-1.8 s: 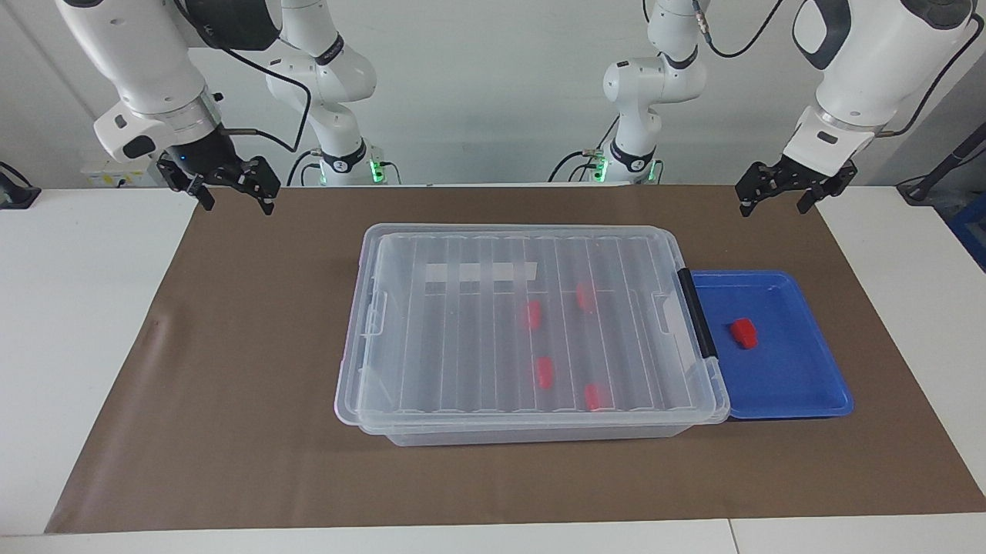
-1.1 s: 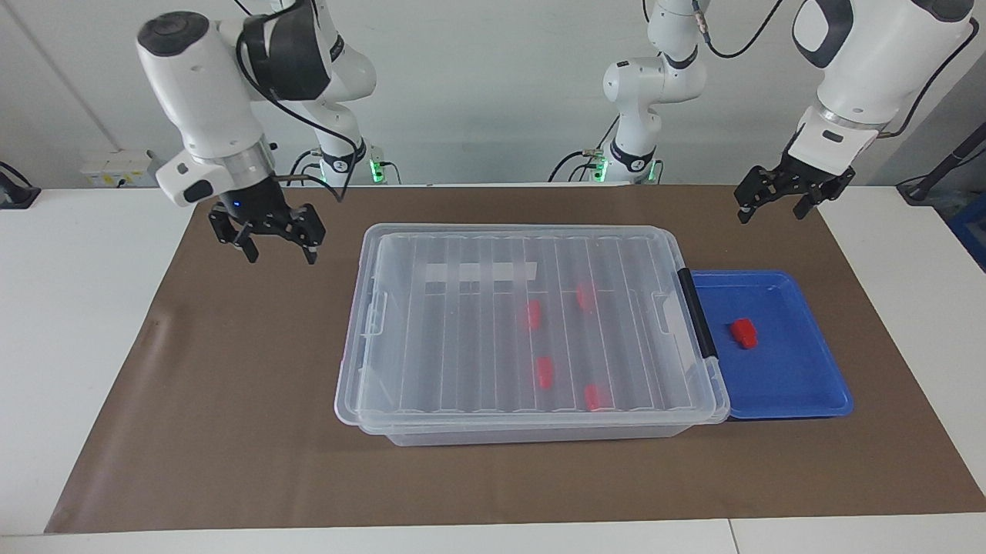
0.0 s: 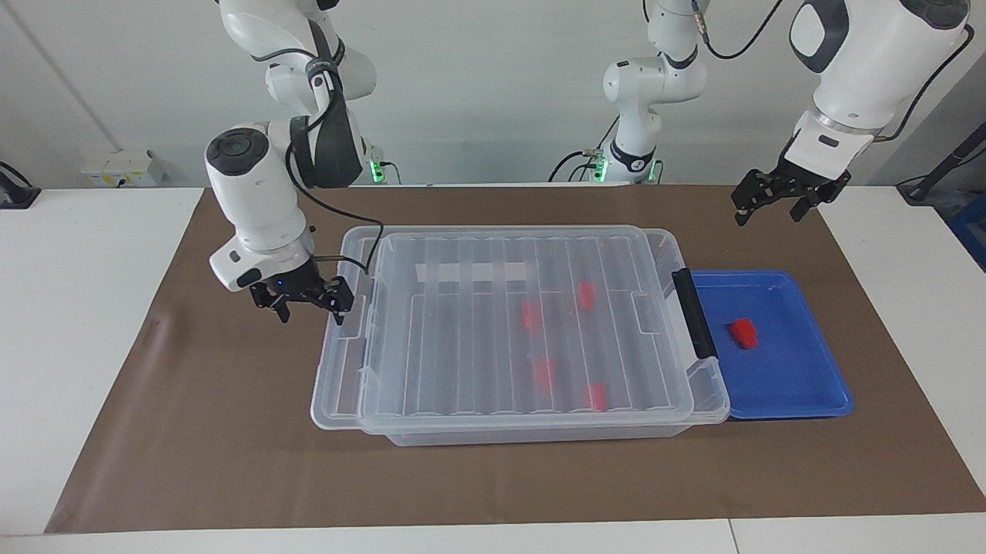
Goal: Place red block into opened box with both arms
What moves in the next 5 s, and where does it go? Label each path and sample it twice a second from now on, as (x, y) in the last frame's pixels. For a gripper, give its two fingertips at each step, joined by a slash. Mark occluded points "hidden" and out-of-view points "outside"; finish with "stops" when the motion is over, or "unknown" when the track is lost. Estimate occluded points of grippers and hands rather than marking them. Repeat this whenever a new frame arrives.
clear plastic lid: (499, 325) (462, 325) (431, 325) (412, 325) (399, 325) stops
robot's left gripper: (743, 221)/(794, 216) (743, 226)/(793, 221) (741, 230)/(792, 225) (745, 259)/(794, 254) (748, 306)/(789, 298) (729, 329)/(768, 321) (733, 329)/(772, 323) (728, 331)/(764, 326) (730, 333)/(760, 329) (735, 334)/(749, 332) (742, 326)/(757, 324)
robot's right gripper: (288, 319)/(338, 321) (250, 320)/(301, 325) (215, 316)/(267, 320) (196, 313)/(249, 318) (179, 307)/(231, 314) (178, 307)/(230, 314) (170, 306)/(224, 314) (164, 303)/(219, 311) (155, 277)/(212, 286) (187, 218)/(238, 225) (222, 218)/(274, 224)

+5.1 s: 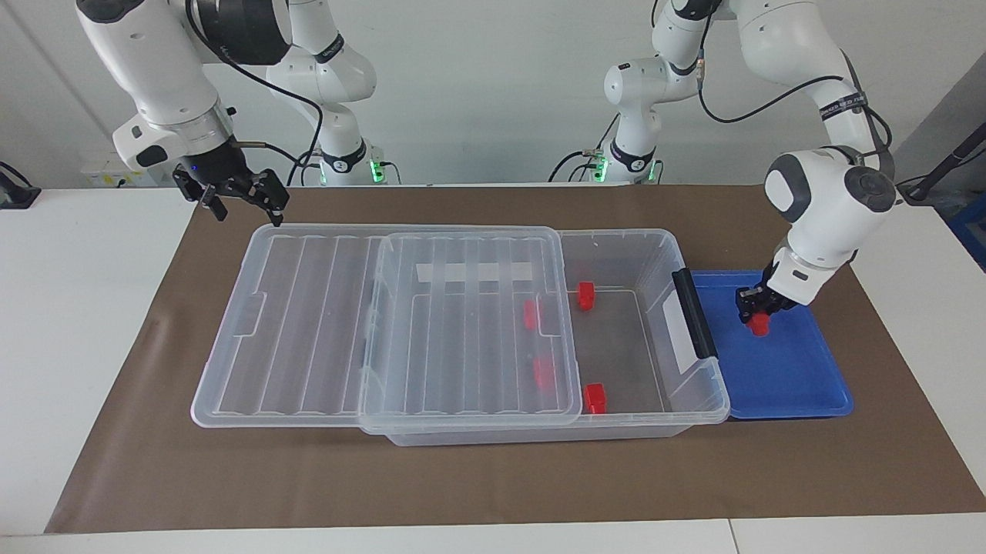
red block: (758, 322) (756, 291) (691, 292) (650, 311) (623, 332) (613, 348) stops
robot's left gripper: (745, 319)/(760, 318) (742, 287)/(758, 284) (674, 289)/(689, 284) (632, 310)/(647, 306) (612, 331)/(626, 328) (600, 348)/(614, 345) (600, 349)/(616, 346) (592, 347)/(629, 337) (609, 320)/(647, 306) (644, 283)/(686, 265) (723, 238)/(770, 221)
robot's right gripper: (225, 217)/(277, 223) (214, 203)/(267, 208) (212, 203)/(266, 208) (211, 206)/(265, 210) (207, 208)/(261, 213) (205, 208)/(259, 213) (207, 210)/(261, 215) (218, 221)/(247, 223) (219, 226)/(219, 226) (185, 264)/(186, 264) (200, 329)/(200, 329)

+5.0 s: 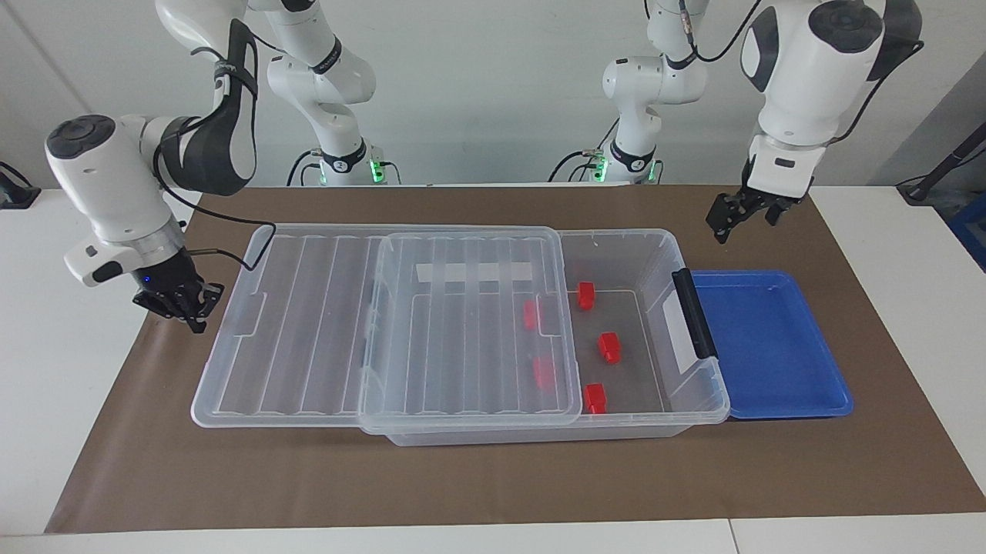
clear plastic lid: (396, 325) (412, 325) (454, 325) (494, 325) (510, 325) (516, 325) (522, 325) stops
robot's left gripper: (721, 240)/(768, 223) (767, 224)/(819, 215) (765, 232)/(817, 226) (762, 232)/(814, 226) (762, 232)/(814, 226) (751, 232)/(800, 229) stops
robot's right gripper: (199, 328)/(199, 328) (227, 336)/(227, 336) (280, 338)/(280, 338) (322, 334)/(322, 334) (336, 331)/(337, 331) (343, 330)/(344, 330) (347, 329)/(350, 328) (276, 317)/(320, 314) (211, 223)/(267, 227) (216, 206)/(271, 209) (209, 201)/(264, 204)

